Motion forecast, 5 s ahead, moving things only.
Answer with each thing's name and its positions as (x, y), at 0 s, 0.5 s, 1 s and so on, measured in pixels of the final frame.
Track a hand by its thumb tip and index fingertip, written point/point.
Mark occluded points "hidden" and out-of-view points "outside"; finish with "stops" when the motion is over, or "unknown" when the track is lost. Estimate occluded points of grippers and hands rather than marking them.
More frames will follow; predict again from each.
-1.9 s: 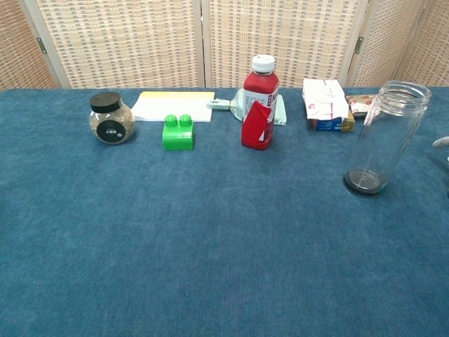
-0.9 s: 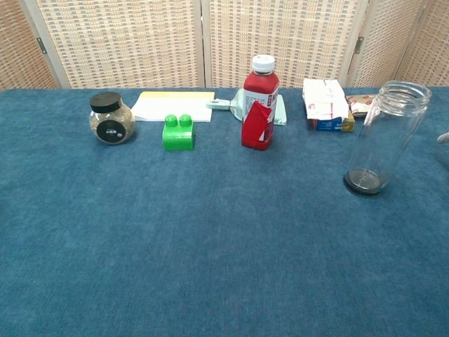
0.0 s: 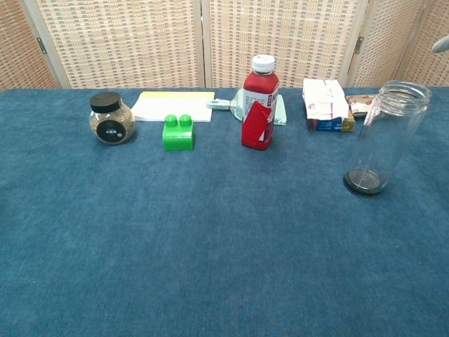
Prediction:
round metal tea strainer: hidden (436, 73) (425, 77) (420, 85) (411, 87) (410, 86) (412, 85) (403, 98) stops
right robot hand: outside (435, 65)/(445, 61) (424, 69)/(432, 65) (417, 77)/(426, 72) (412, 80)/(418, 75) (412, 82)/(419, 76) (418, 84)/(416, 76) (420, 84)/(397, 66) (422, 72)/(396, 54) outside outside

